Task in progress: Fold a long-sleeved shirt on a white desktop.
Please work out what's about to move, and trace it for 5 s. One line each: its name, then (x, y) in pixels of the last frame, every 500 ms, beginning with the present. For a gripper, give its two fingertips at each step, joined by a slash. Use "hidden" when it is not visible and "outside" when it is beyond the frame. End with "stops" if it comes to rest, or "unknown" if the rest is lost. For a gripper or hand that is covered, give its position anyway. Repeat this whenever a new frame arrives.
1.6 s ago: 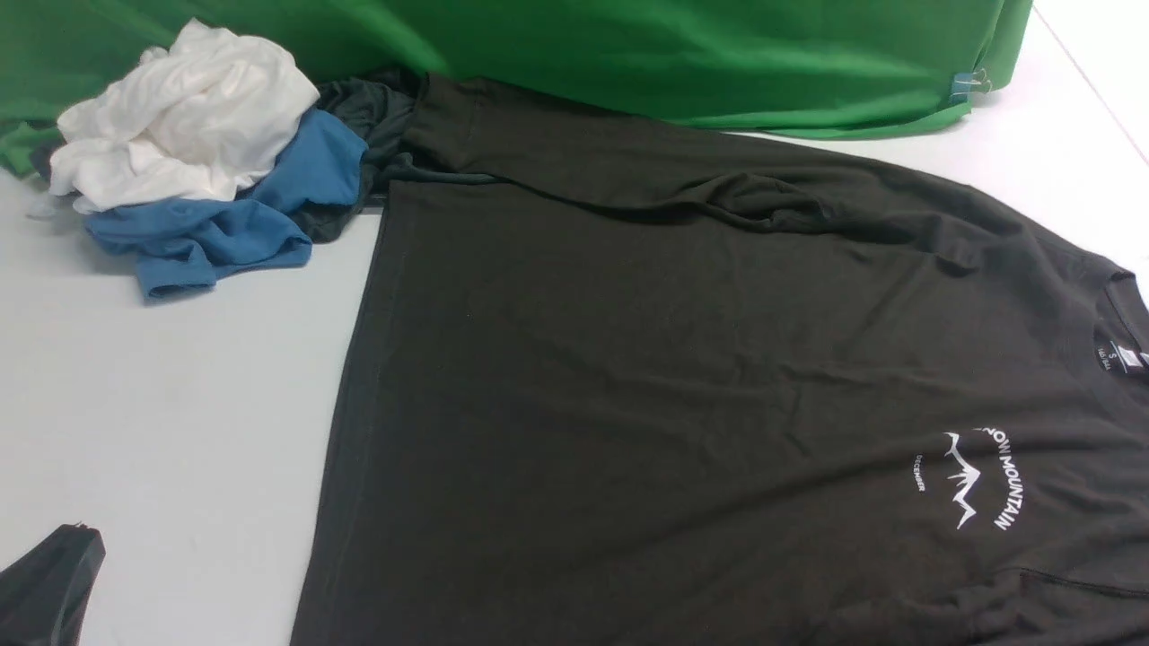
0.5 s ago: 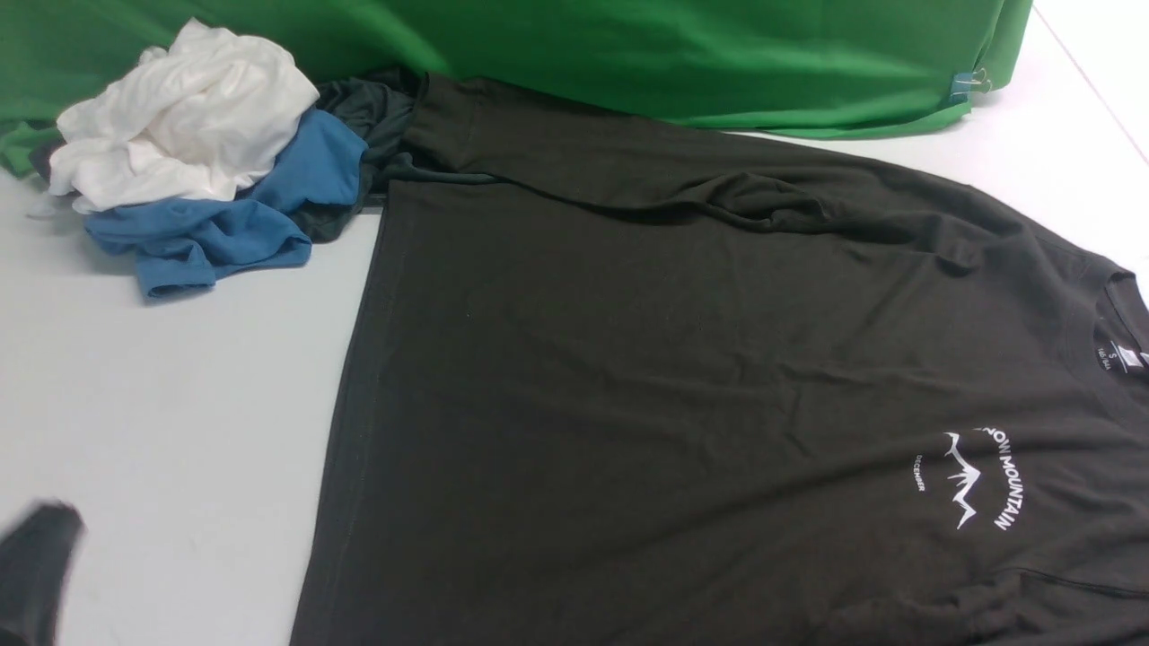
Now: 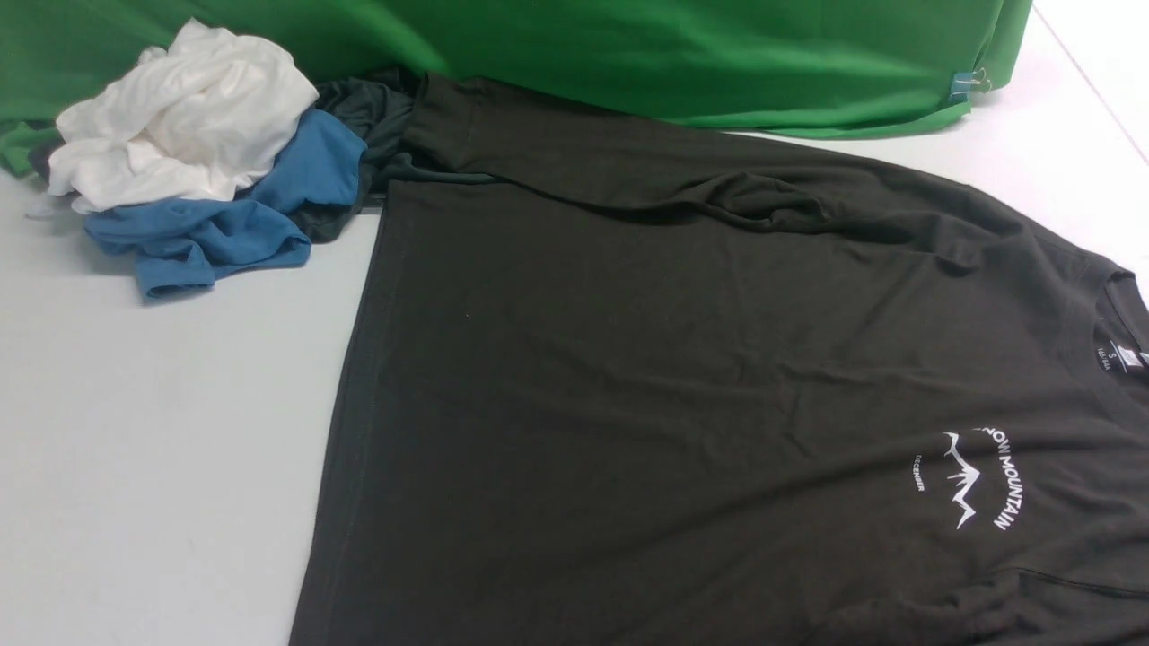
black long-sleeved shirt: (722, 413) (722, 413) (722, 413) (722, 413) (722, 413) (722, 413) (720, 410) (715, 401) (710, 394) stops
robot's left gripper: outside (244, 467)/(248, 468) outside outside outside outside (435, 526)/(438, 539) (401, 422)/(406, 431) (428, 345)/(434, 353) (415, 354)/(420, 360) (361, 295)/(407, 356)

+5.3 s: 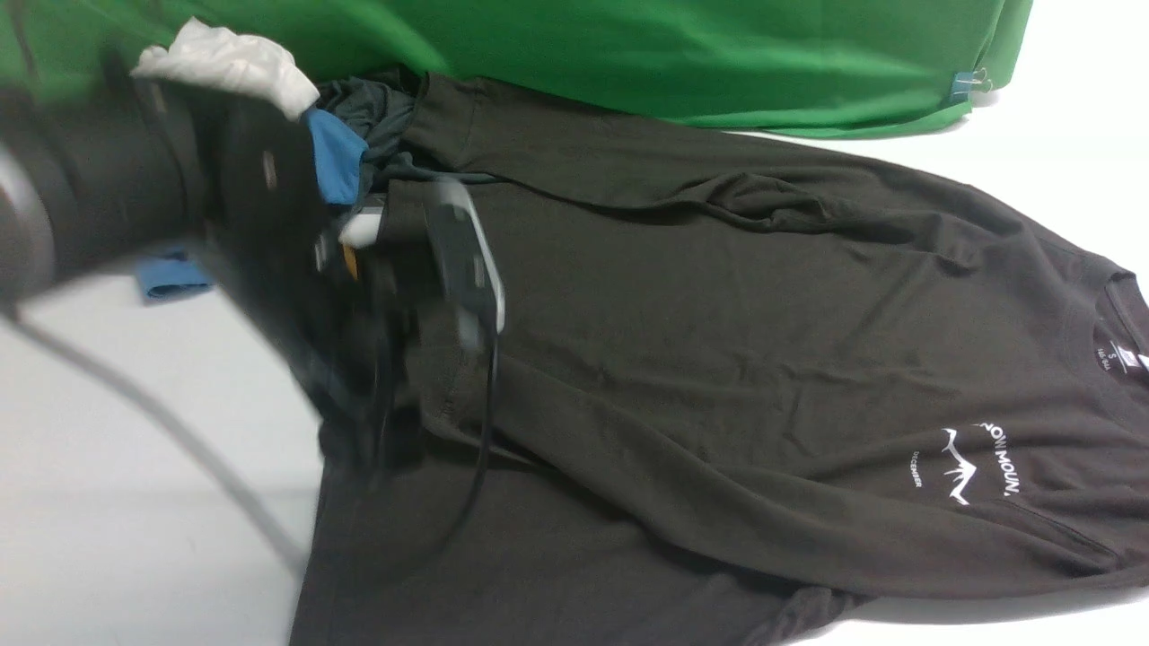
robot's left gripper: (386, 380)/(401, 448) (436, 389)/(434, 440) (444, 419)/(435, 453) (410, 473)/(408, 479) (357, 499)/(355, 506) (340, 571)/(326, 611) (368, 374)/(399, 421) (421, 159)/(423, 160) (409, 116)/(423, 125) (379, 37)/(425, 59) (420, 66)/(453, 84)
robot's right gripper: outside outside outside outside outside outside (1091, 626)/(1100, 566) (941, 398)/(980, 369) (982, 230)/(1021, 218) (894, 89)/(931, 76) (895, 138)/(931, 125)

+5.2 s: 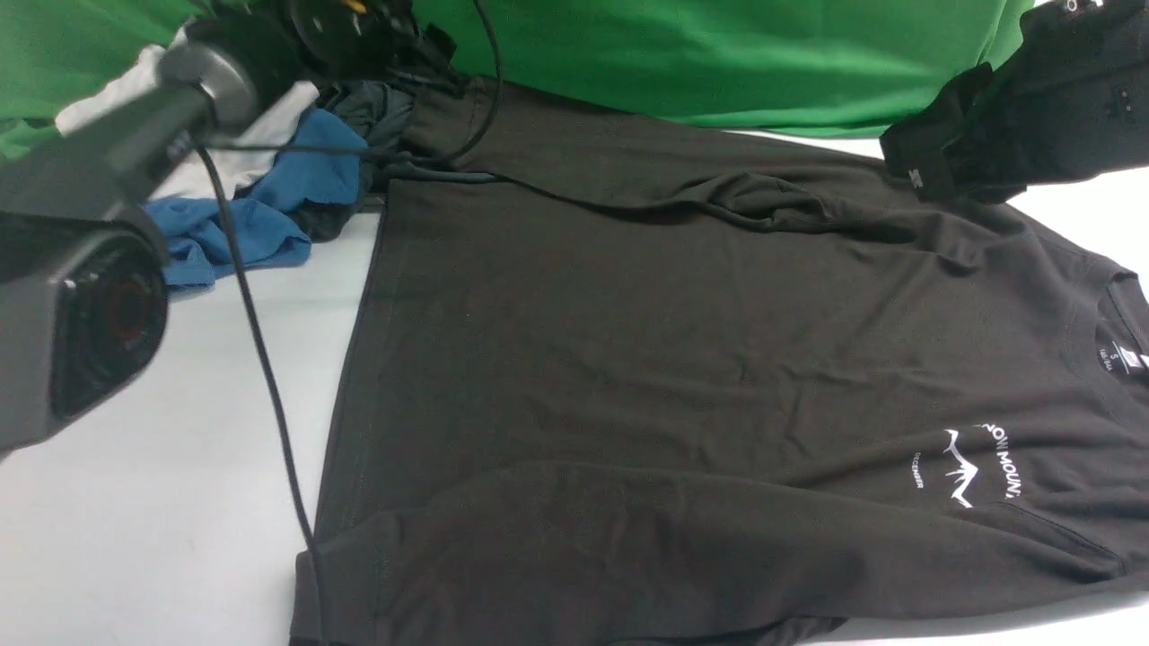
black long-sleeved shirt: (707, 391) (707, 391) (707, 391) (707, 391) (707, 391) (707, 391) (710, 396) (713, 402) (717, 411) stops
robot's left gripper: (417, 33)/(450, 54) (428, 133)/(431, 169) (428, 130)/(432, 167) (433, 116)/(436, 153) (431, 110)/(433, 147) (432, 126)/(432, 130) (447, 103)/(448, 105) (426, 102)/(427, 105) (407, 189)/(408, 192) (365, 209)/(374, 234) (468, 154)/(487, 178)
robot's right gripper: (897, 148)/(932, 134) (899, 169)/(933, 152) (901, 183)/(935, 167) (901, 182)/(934, 164) (897, 188)/(930, 171) (893, 199)/(926, 183) (893, 204)/(925, 188) (892, 240)/(923, 223) (893, 243)/(924, 226) (893, 245)/(924, 228) (947, 247)/(980, 234)

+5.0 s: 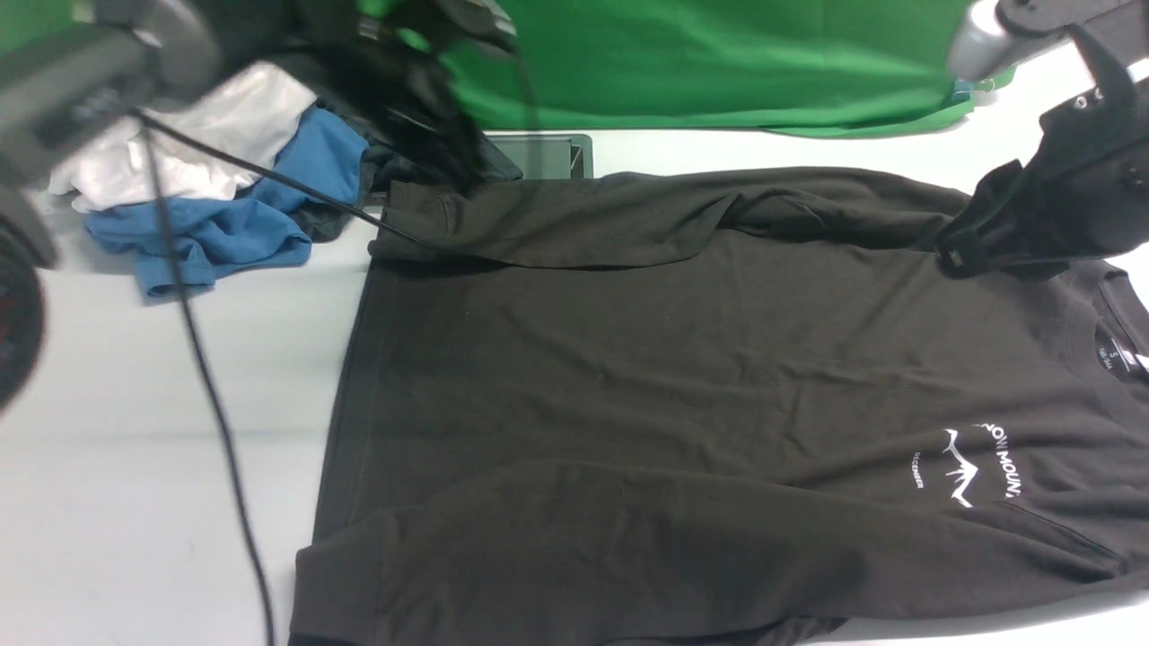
robot's left gripper: (452, 145)/(474, 172) (511, 155)/(512, 157) (447, 260)/(448, 262) (427, 263)/(428, 264) (411, 257)/(412, 259) (411, 255)/(412, 258) (412, 254)/(413, 256) (411, 256)/(412, 258) (410, 256)/(411, 258) (410, 255)/(411, 257) (410, 403)/(411, 405)
robot's right gripper: (947, 246)/(980, 233) (826, 221)/(870, 188) (798, 225)/(819, 204) (819, 229)/(821, 227) (850, 239)/(853, 235) (781, 221)/(805, 191) (788, 238)/(792, 232) (806, 235)/(810, 228) (831, 235)/(857, 186) (782, 234)/(785, 232) (861, 161)/(864, 160)

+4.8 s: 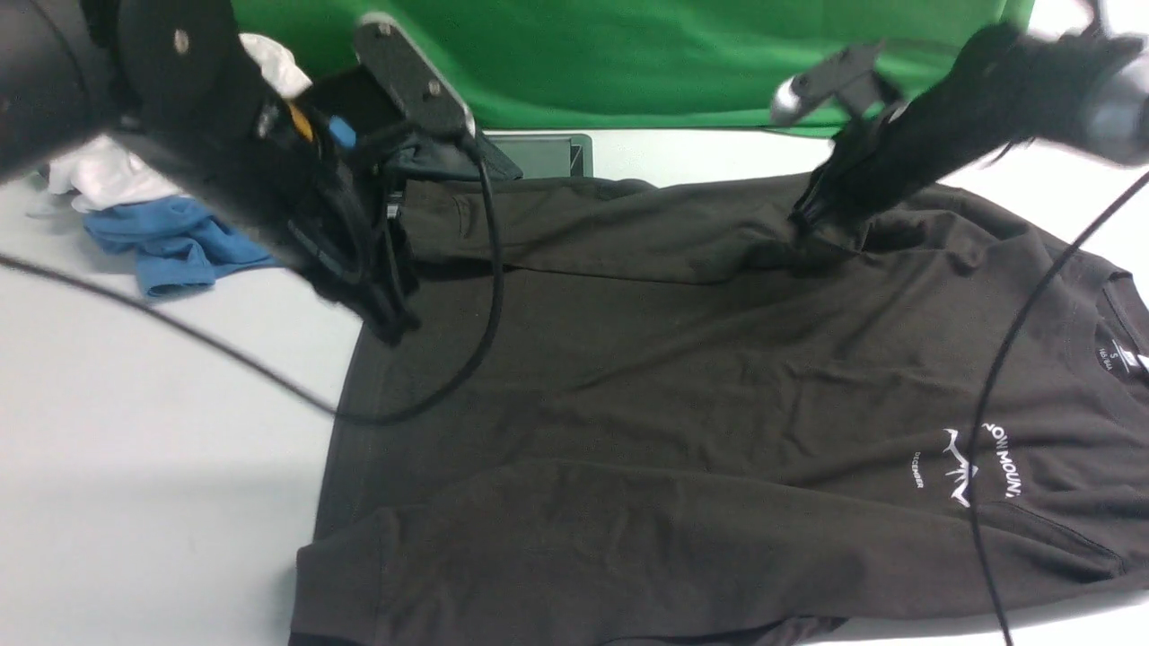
black long-sleeved shirt: (718, 415) (718, 415) (718, 415) (718, 415) (718, 415) (718, 415) (718, 419) (718, 460) (718, 443) stops
robot's left gripper: (400, 277)/(401, 279) outside (399, 636)/outside outside outside outside outside outside (367, 450)/(369, 454) (360, 440)/(362, 443) (380, 450)/(382, 453)
robot's right gripper: (807, 213)/(809, 212) (931, 224)/(934, 222) (941, 347)/(945, 344) (960, 369)/(966, 364) (1113, 533)/outside (1136, 546)/outside (1124, 565)/outside outside outside (1095, 408)/(1111, 404) (1132, 609)/outside

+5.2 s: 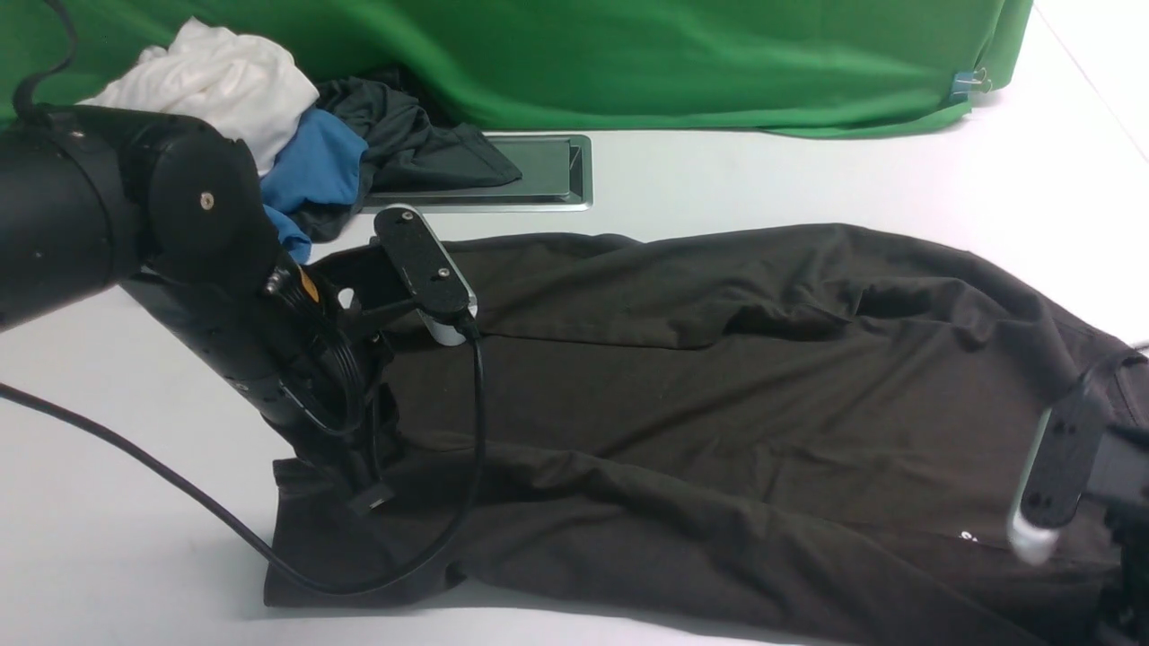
black long-sleeved shirt: (718, 436) (718, 436) (715, 431) (711, 411) (711, 384) (711, 361) (708, 352) (706, 343) stops
robot's left gripper: (383, 451)/(385, 454) (383, 451)/(385, 454) (371, 423)/(373, 426) (345, 345)/(347, 348) (355, 274)/(357, 278) (370, 245)/(372, 248) (359, 196)/(361, 199) (387, 189)/(395, 202) (363, 137)/(415, 177) (544, 245)/(546, 247) (465, 331)/(467, 334)
robot's right gripper: (1103, 630)/(1131, 549) (1114, 641)/(1122, 611) outside (1090, 445)/(1096, 438) (1030, 298)/(1036, 293) (997, 234)/(1003, 230) (982, 204)/(988, 200) (968, 230)/(1037, 196) (1137, 268)/outside (1062, 348)/outside (1037, 359)/(1062, 360)

